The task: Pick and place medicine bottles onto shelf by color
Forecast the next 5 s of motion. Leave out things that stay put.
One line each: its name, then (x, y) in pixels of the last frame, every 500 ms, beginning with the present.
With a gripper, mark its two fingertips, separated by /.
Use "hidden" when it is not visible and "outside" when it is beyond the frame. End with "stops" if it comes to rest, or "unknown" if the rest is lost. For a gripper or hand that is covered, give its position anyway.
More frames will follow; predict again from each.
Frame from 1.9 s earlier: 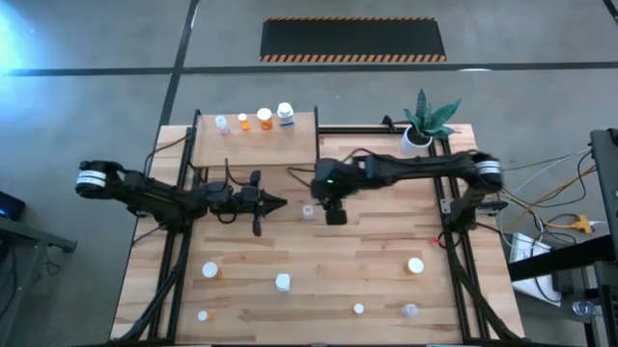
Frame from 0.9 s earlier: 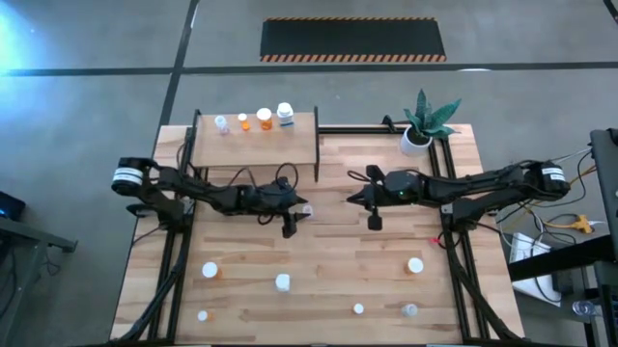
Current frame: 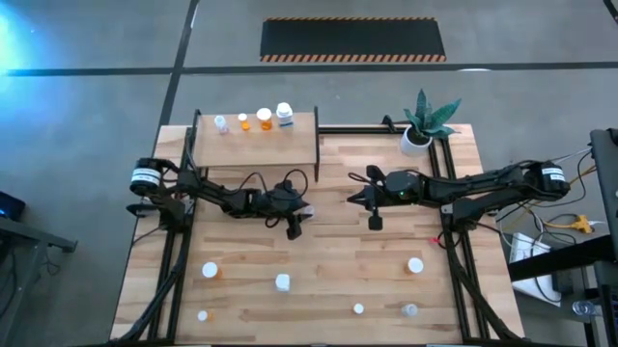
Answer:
small translucent bottle with white cap: (308, 212) (285, 187) (249, 163) (213, 140) (213, 132) (217, 133) stops
robot's left gripper: (311, 207)/(312, 214) (286, 179)/(289, 186) (229, 145)/(236, 148) (212, 138)/(219, 140) (212, 133)/(219, 135) (215, 131)/(223, 132) (214, 131)/(225, 134) (210, 125)/(221, 129) (253, 160)/(255, 167) (272, 198)/(272, 200) (283, 204)/(283, 206)
robot's right gripper: (347, 200)/(347, 200) (347, 200)/(347, 200) (347, 200)/(347, 200) (347, 200)/(347, 200) (347, 200)/(347, 200) (348, 201)/(348, 201) (348, 201)/(348, 201) (344, 197)/(344, 197) (349, 197)/(349, 197) (379, 209)/(380, 204) (400, 240)/(408, 225)

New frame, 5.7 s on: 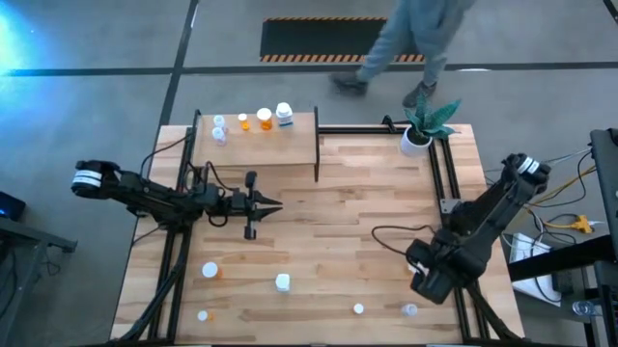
large orange bottle with white cap: (413, 267) (413, 267) (412, 269) (379, 246) (323, 218) hidden hidden (297, 206) stops
robot's left gripper: (283, 205)/(283, 207) (284, 205)/(284, 207) (283, 205)/(283, 207) (282, 202)/(282, 204) (270, 199)/(270, 201) (264, 197)/(265, 199) (265, 197)/(265, 199) (265, 197)/(265, 199) (274, 200)/(275, 202) (295, 199)/(296, 204) (296, 196)/(303, 210)
robot's right gripper: (418, 276)/(429, 255) (413, 276)/(423, 255) (414, 273)/(418, 261) (389, 254)/(392, 241) (325, 216)/(323, 203) (301, 213)/(299, 201) (297, 211)/(294, 198) (301, 211)/(298, 196) (321, 199)/(321, 196) (342, 186)/(342, 186) (352, 187)/(352, 187)

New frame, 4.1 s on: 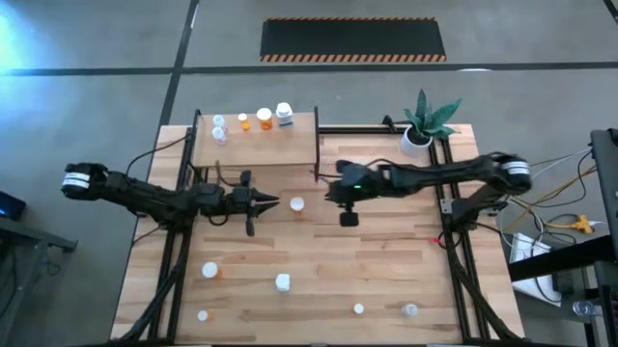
large orange bottle with white cap: (297, 206) (297, 206) (297, 206) (297, 206) (296, 203) (281, 169) (266, 137) stops
robot's left gripper: (280, 199)/(280, 201) (296, 198)/(299, 206) (297, 196)/(304, 210) (296, 195)/(303, 209) (298, 197)/(303, 208) (273, 151)/(281, 161) (261, 127)/(271, 134) (261, 123)/(271, 130) (260, 123)/(272, 132) (262, 116)/(274, 127) (255, 181)/(256, 191)
robot's right gripper: (325, 197)/(325, 196) (346, 185)/(346, 185) (352, 187)/(352, 187) stops

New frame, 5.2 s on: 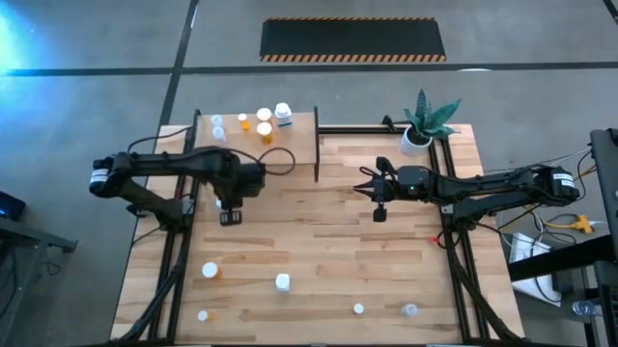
large white medicine bottle: (225, 205) (225, 205) (217, 208) (206, 215) (205, 215) (205, 214) hidden hidden hidden hidden hidden
robot's left gripper: (238, 201)/(238, 203) (229, 200)/(228, 213) (223, 195)/(220, 211) (217, 204)/(213, 220) (210, 206)/(203, 220) (203, 207)/(195, 221) (210, 208)/(205, 216) (233, 213)/(233, 222) (262, 211)/(269, 217) (268, 212)/(274, 218) (272, 210)/(279, 217)

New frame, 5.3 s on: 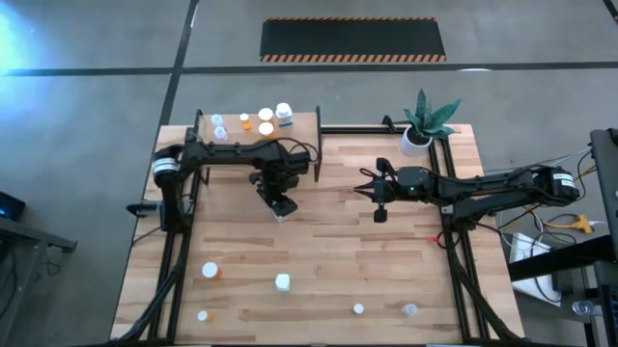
large white medicine bottle: (280, 212) (280, 212) (280, 212) (280, 214) (277, 214) (284, 205) (294, 193) (300, 179) (294, 153) (290, 137) (289, 134)
robot's left gripper: (272, 207)/(279, 215) (275, 199)/(274, 211) (282, 204)/(276, 215) (283, 203)/(276, 215) (280, 202)/(271, 215) (285, 202)/(277, 215) (285, 201)/(281, 210) (295, 160)/(295, 171) (288, 135)/(290, 145) (284, 127)/(287, 136) (284, 128)/(287, 137)

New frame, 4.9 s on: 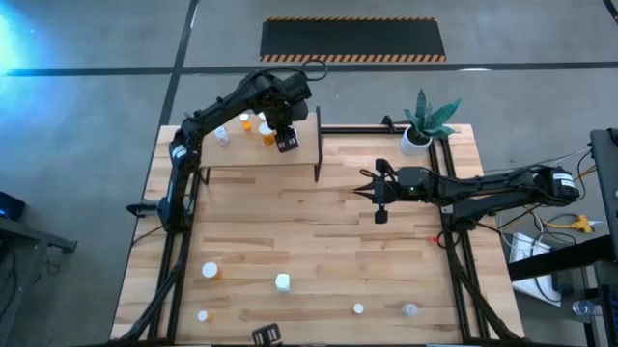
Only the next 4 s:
robot's left gripper: (284, 128)/(287, 137) (283, 124)/(286, 134) (283, 122)/(287, 132) (282, 120)/(287, 133) (282, 105)/(287, 120) (273, 92)/(280, 103) (270, 101)/(270, 102) (273, 103)/(273, 103) (274, 106)/(274, 106)

